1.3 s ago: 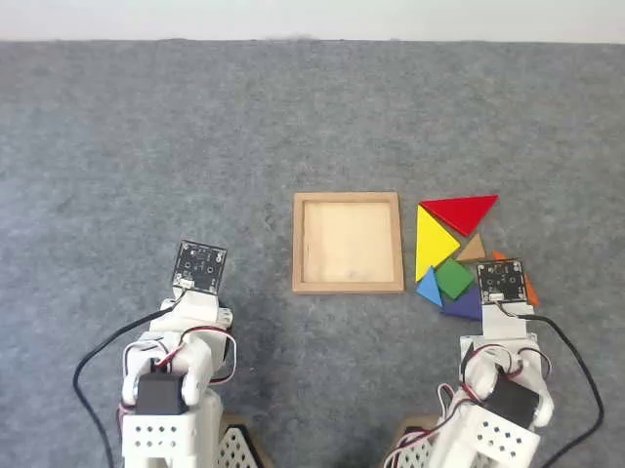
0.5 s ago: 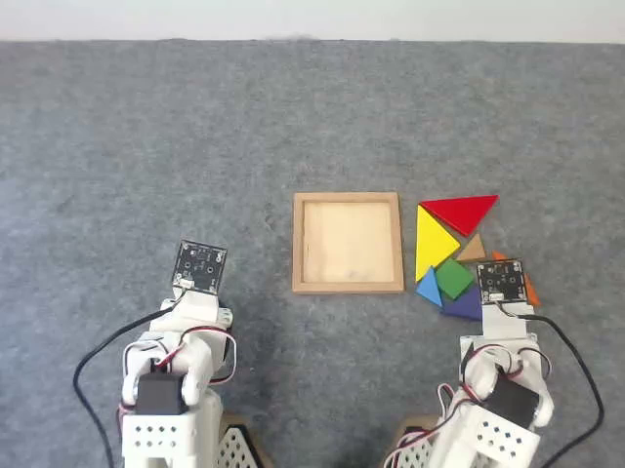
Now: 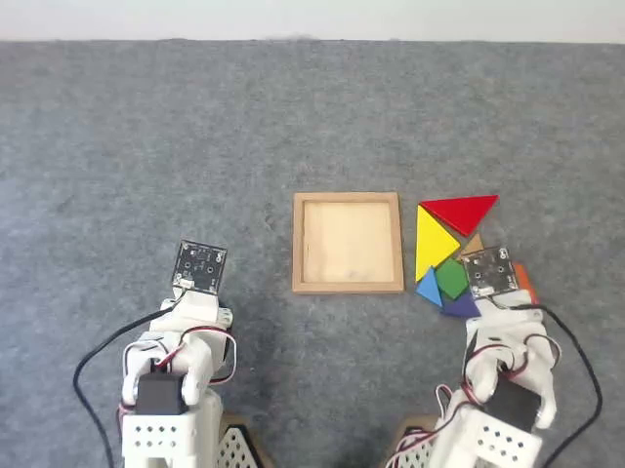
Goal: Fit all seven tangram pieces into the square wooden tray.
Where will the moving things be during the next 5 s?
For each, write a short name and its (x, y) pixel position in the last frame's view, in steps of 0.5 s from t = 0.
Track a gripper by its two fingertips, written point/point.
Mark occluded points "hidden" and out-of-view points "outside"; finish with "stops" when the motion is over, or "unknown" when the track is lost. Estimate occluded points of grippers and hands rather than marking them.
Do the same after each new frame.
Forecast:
right gripper: (486, 311)/(496, 308) (459, 282)/(478, 277) (431, 253)/(461, 246) (403, 223)/(443, 214) (415, 229)/(455, 224) (412, 234)/(445, 228) (416, 231)/(439, 227) (419, 221)/(448, 217) (414, 223)/(448, 214) (412, 230)/(450, 221) (423, 222)/(459, 214)

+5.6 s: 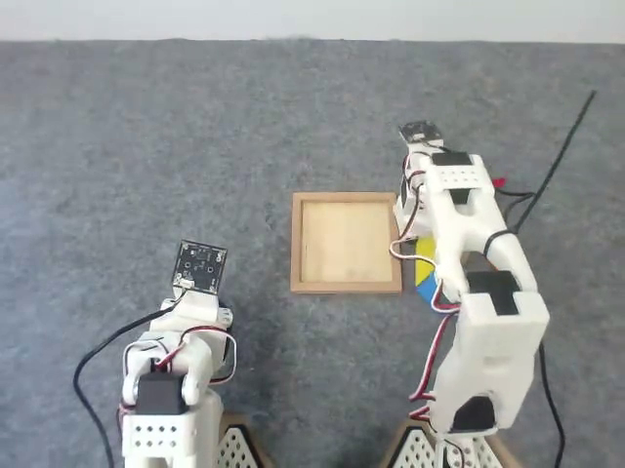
large yellow triangle: (432, 248) (434, 265) (432, 265) (424, 241) (422, 238) (420, 238) (419, 238) (417, 236) stops
small light blue triangle: (430, 291) (435, 305) stops
green square: (453, 278) (466, 288) (466, 288) (457, 291) (457, 291) hidden hidden hidden hidden hidden (457, 291)
right gripper: (414, 232)/(450, 222) (416, 253)/(450, 248) (412, 254)/(442, 250) (411, 242)/(439, 237) (408, 235)/(437, 228) (407, 236)/(436, 227) stops

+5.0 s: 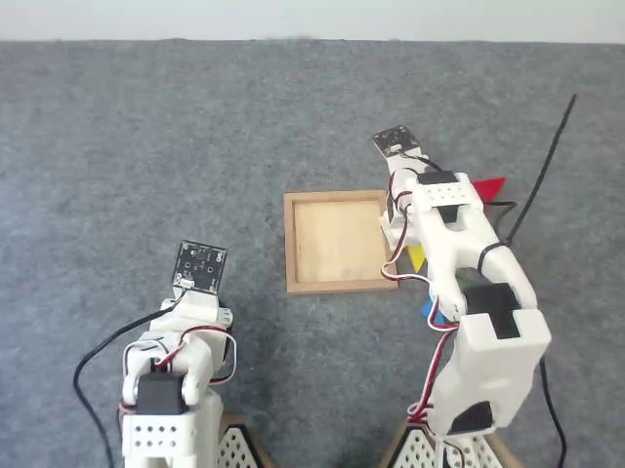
square wooden tray: (340, 241) (335, 243) (330, 245) stops
large yellow triangle: (415, 234) (412, 231) (411, 228) (411, 229) (410, 229) (407, 231) (412, 225) (411, 214) (411, 214) (410, 216) (415, 225)
right gripper: (403, 236)/(432, 225) (406, 232)/(428, 223) (414, 224)/(439, 215) (404, 232)/(433, 214) (401, 236)/(429, 213) (401, 234)/(424, 215) (406, 225)/(427, 209) (399, 215)/(427, 194) (398, 217)/(427, 197) (398, 218)/(425, 199) (404, 221)/(429, 205)

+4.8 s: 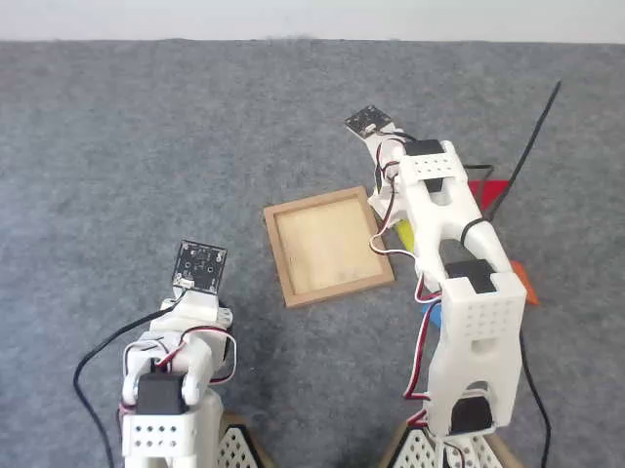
large yellow triangle: (409, 219) (424, 233) (436, 245) (437, 247) (436, 246) (417, 244) (375, 241) (333, 238) (309, 239) (312, 248) (312, 248)
right gripper: (398, 218)/(423, 200) (413, 225)/(438, 213) (425, 234)/(449, 227) (428, 243)/(446, 239) (430, 240)/(440, 238) (415, 238)/(424, 237) (379, 233)/(387, 235) (342, 227)/(349, 232) (321, 221)/(332, 227) (323, 214)/(348, 218) (319, 241)/(336, 238)

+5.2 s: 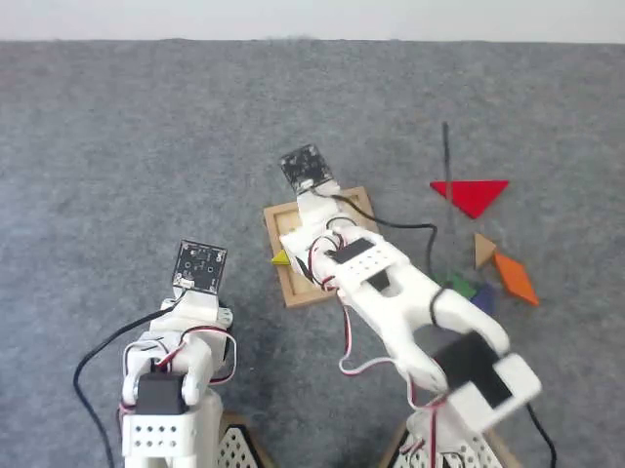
large yellow triangle: (312, 248) (311, 247) (310, 246) (313, 241) (325, 220) stops
large red triangle: (472, 195) (472, 195) (472, 195) (472, 195) (472, 195) (472, 195) (472, 195) (472, 195) (474, 197) (469, 203) (456, 214)
right gripper: (307, 255)/(321, 250) (334, 234)/(347, 229) (327, 231)/(339, 227) (307, 252)/(318, 247) (346, 223)/(356, 220) (399, 224)/(409, 220) (473, 234)/(488, 228) (466, 211)/(482, 182) (469, 210)/(479, 180) (464, 212)/(471, 183) (444, 219)/(456, 195)

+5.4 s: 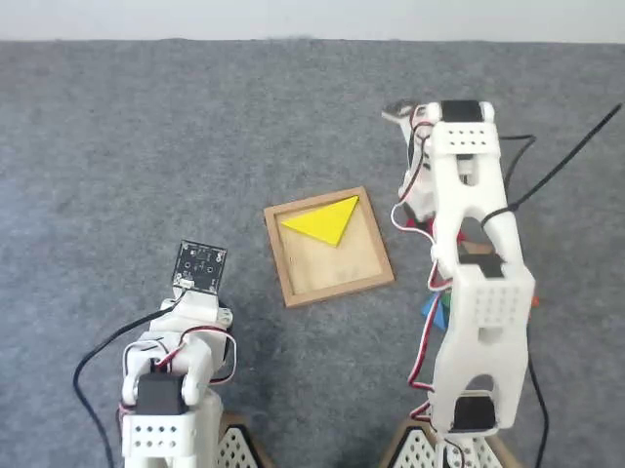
large red triangle: (445, 223) (445, 223) (445, 223) (445, 223) (445, 229) (444, 232) (444, 233) (445, 233) (441, 230) (435, 225) (429, 220)
right gripper: (429, 224)/(443, 205) (413, 220)/(436, 200) (403, 226)/(429, 208) (405, 223)/(428, 208) (407, 225)/(430, 210) (403, 224)/(428, 209) (404, 230)/(430, 215) (409, 235)/(434, 222) (410, 230)/(432, 222) (406, 221)/(427, 217) (401, 211)/(421, 212)

